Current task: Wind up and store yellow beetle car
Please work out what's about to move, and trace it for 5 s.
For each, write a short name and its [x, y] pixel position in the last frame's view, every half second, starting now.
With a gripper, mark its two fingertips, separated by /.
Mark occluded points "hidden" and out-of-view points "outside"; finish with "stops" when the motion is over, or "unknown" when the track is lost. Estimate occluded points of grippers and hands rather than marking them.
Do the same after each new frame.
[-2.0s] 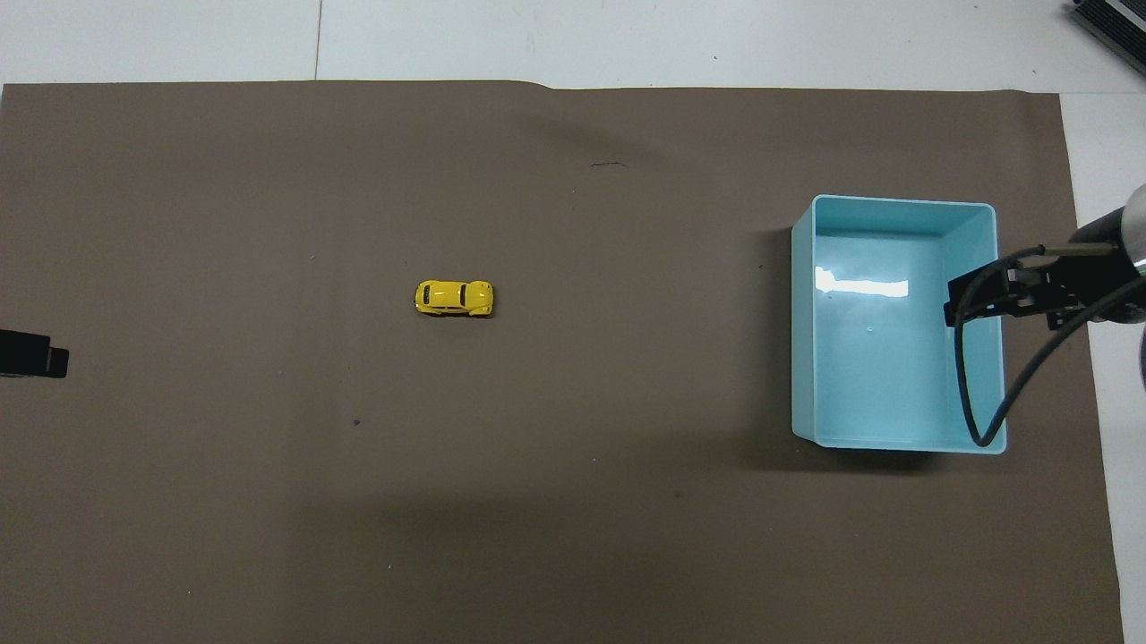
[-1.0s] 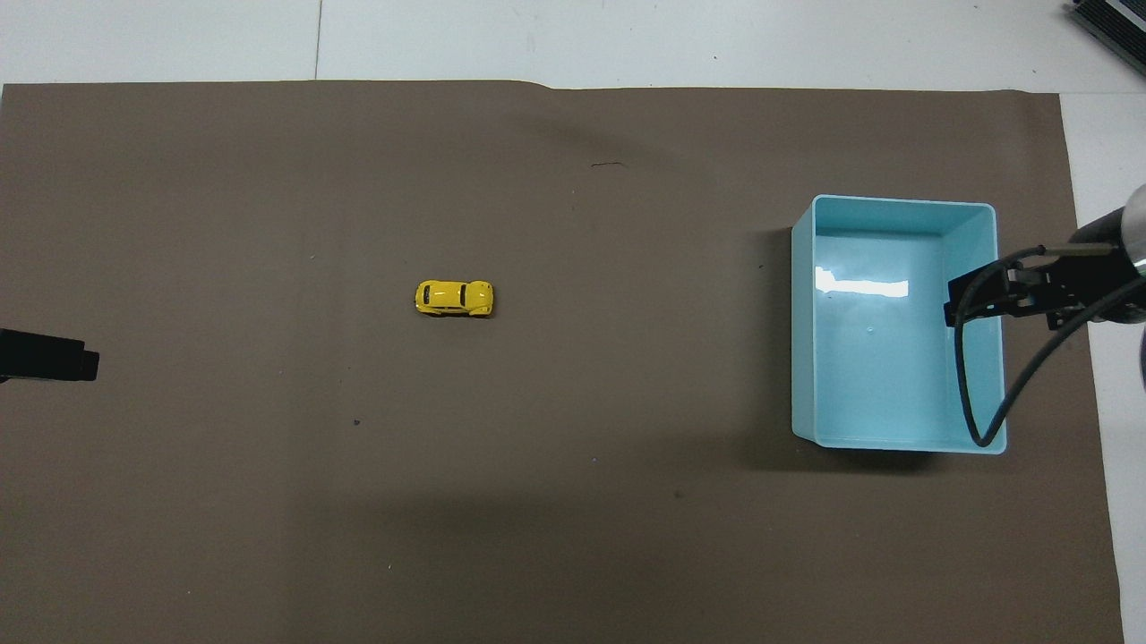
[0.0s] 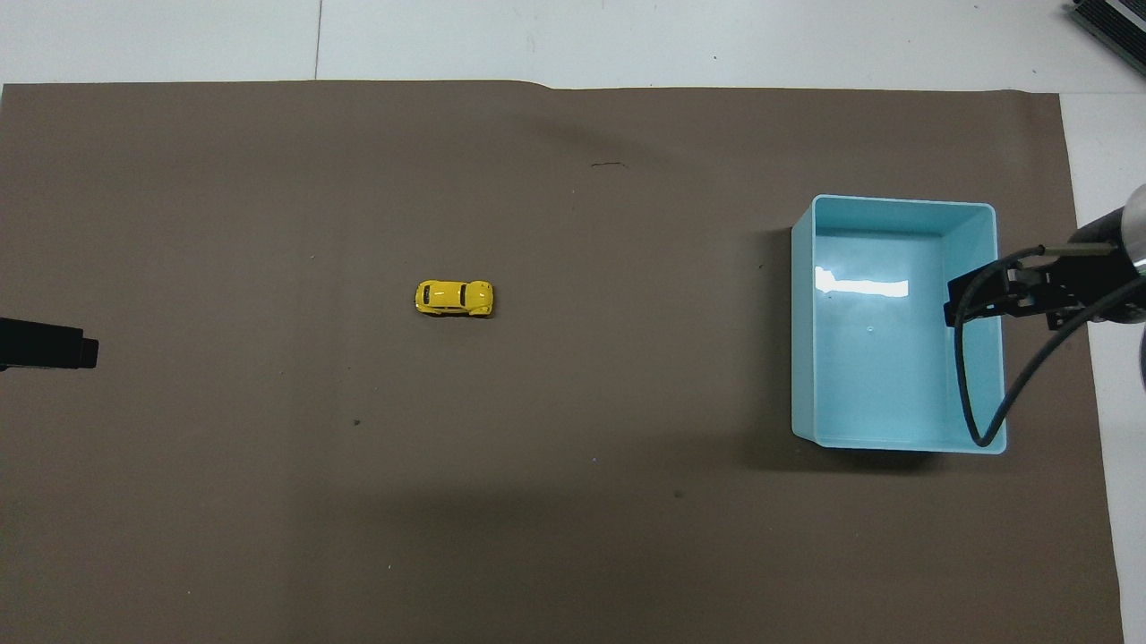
robot's left gripper: [84, 352]/outside [88, 347]/outside [90, 338]/outside [93, 339]/outside [139, 346]/[27, 380] [131, 344]/[21, 381] [157, 339]/[59, 398] [165, 310]/[97, 397] [266, 273]/[237, 364] [352, 242]/[341, 324] [427, 250]/[419, 319]

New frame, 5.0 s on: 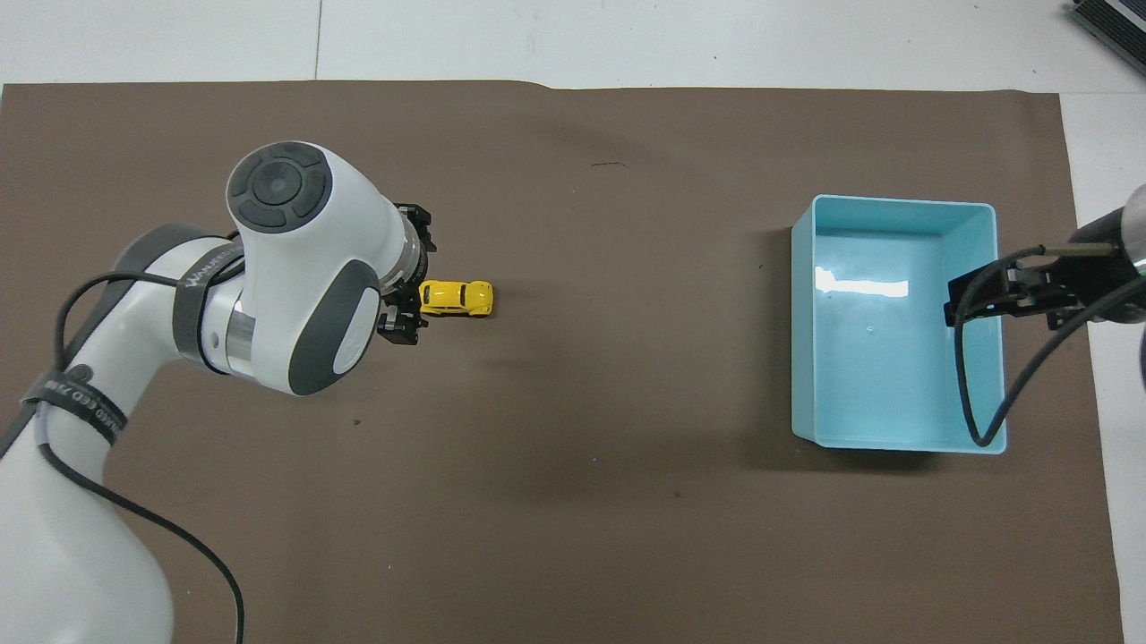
yellow toy beetle car: [455, 299] [455, 299] [455, 299] [456, 298] [458, 295] [445, 292] [411, 284] [374, 278] [352, 274] [351, 274] [506, 292]
robot's left gripper: [426, 249]/[419, 318] [441, 252]/[435, 317] [443, 254]/[437, 316] [448, 274]/[446, 302] [450, 276]/[447, 300] [443, 274]/[440, 298] [400, 266]/[398, 290] [362, 260]/[359, 284] [337, 256]/[333, 280] [331, 252]/[326, 285] [325, 224]/[315, 287]

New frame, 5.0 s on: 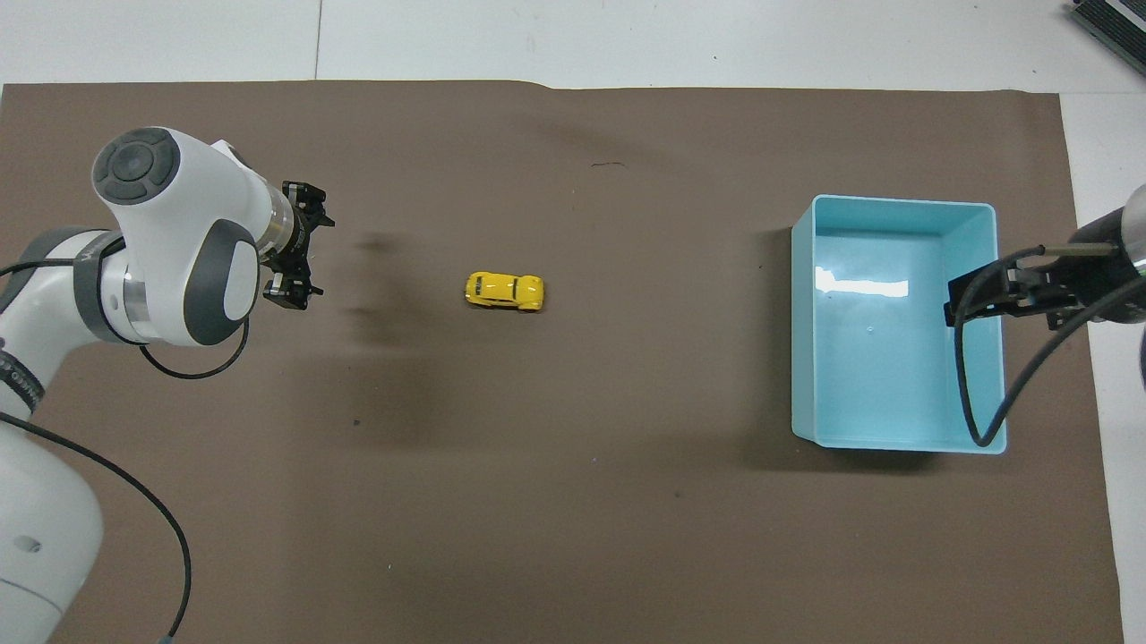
yellow toy beetle car: [505, 292] [653, 307] [745, 316] [754, 317] stops
robot's left gripper: [325, 224]/[315, 287] [331, 223]/[321, 287] [330, 219]/[320, 284] [295, 194]/[287, 267] [240, 177]/[232, 256] [222, 175]/[198, 255] [218, 193]/[167, 262] [205, 223]/[130, 271] [188, 255]/[101, 264] [161, 272]/[66, 275] [142, 289]/[38, 289]
robot's right gripper: [1050, 318]/[954, 315] [1050, 318]/[954, 315] [1050, 318]/[954, 315] [1050, 318]/[954, 315] [1050, 318]/[954, 315] [1052, 317]/[955, 313] [1041, 325]/[945, 292] [1012, 338]/[939, 268] [919, 341]/[874, 261] [848, 322]/[831, 244] [804, 322]/[798, 250]

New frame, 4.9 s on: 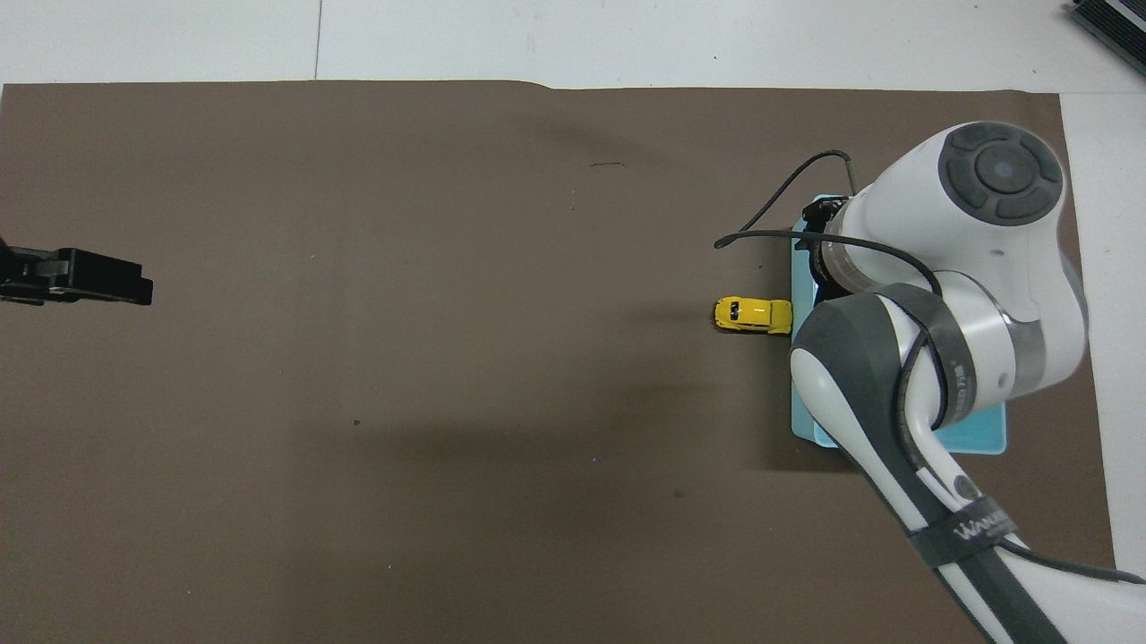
yellow toy beetle car: [754, 317] [754, 317] [754, 317] [754, 317] [754, 315] hidden hidden [756, 288] [797, 278] [824, 286] [833, 304]
robot's left gripper: [140, 290]/[38, 292] [135, 288]/[32, 289] [132, 302]/[26, 302] [135, 302]/[29, 302] [153, 304]/[48, 301] [146, 303]/[40, 301] [120, 300]/[14, 297] stops
robot's right gripper: [812, 324]/[804, 250] [787, 326]/[784, 258] [759, 333]/[759, 270] [750, 336]/[748, 275] [748, 337]/[745, 285] [750, 323]/[748, 291] [740, 310]/[737, 275] [748, 301]/[744, 264] [804, 292]/[795, 255] [839, 302]/[815, 270] [847, 319]/[817, 292]

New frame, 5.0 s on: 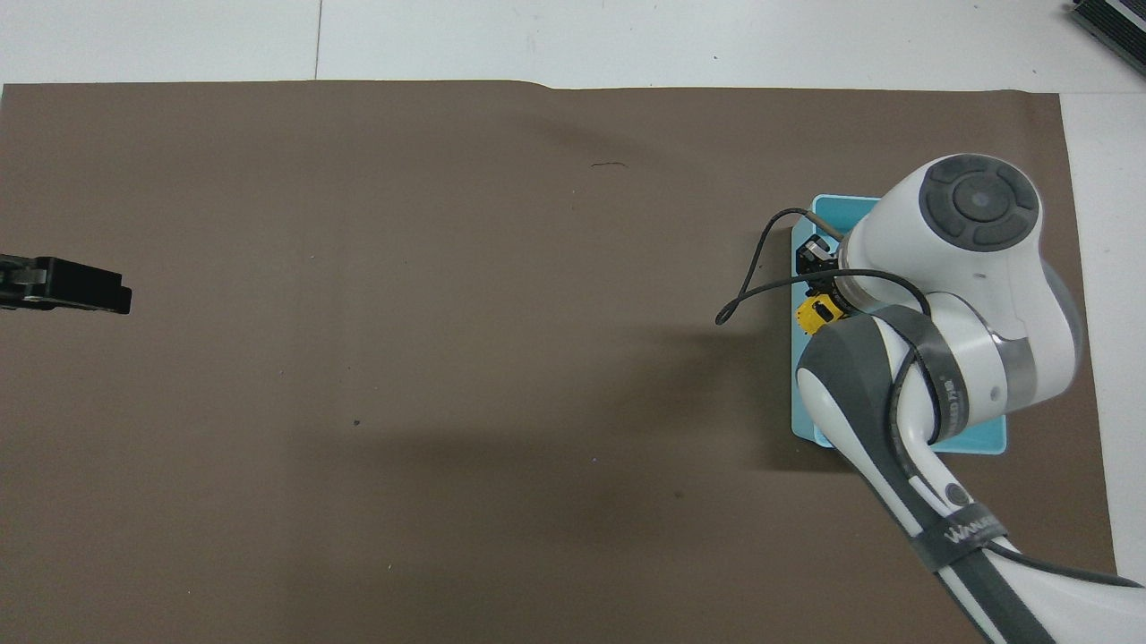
yellow toy beetle car: [833, 304] [866, 322] [915, 338] [928, 335] [900, 339] [886, 349] stops
robot's right gripper: [847, 319]/[817, 292] [877, 334]/[846, 311] [929, 352]/[895, 336] [943, 344]/[908, 337] [914, 348]/[880, 342] [900, 356]/[868, 355] [913, 352]/[852, 352] [955, 337]/[885, 336] [1021, 328]/[938, 318] [1072, 318]/[980, 307] [1059, 313]/[967, 304]

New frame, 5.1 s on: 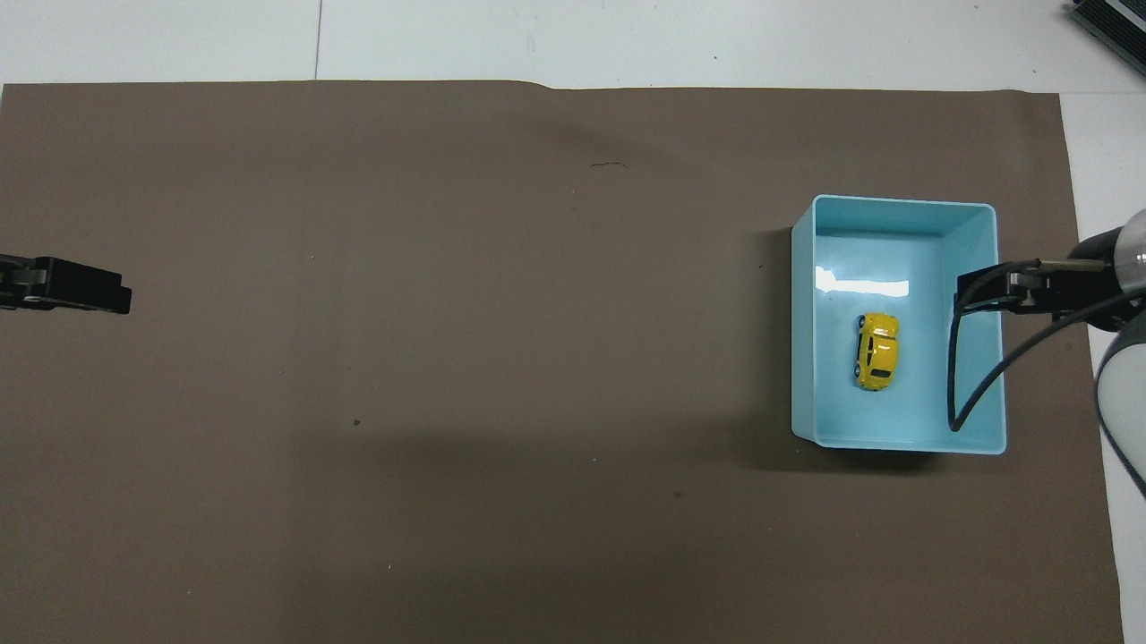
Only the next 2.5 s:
robot's right gripper: [1054, 313]/[962, 304] [1073, 311]/[979, 301] [1087, 299]/[991, 288] [1104, 304]/[1010, 289] stops

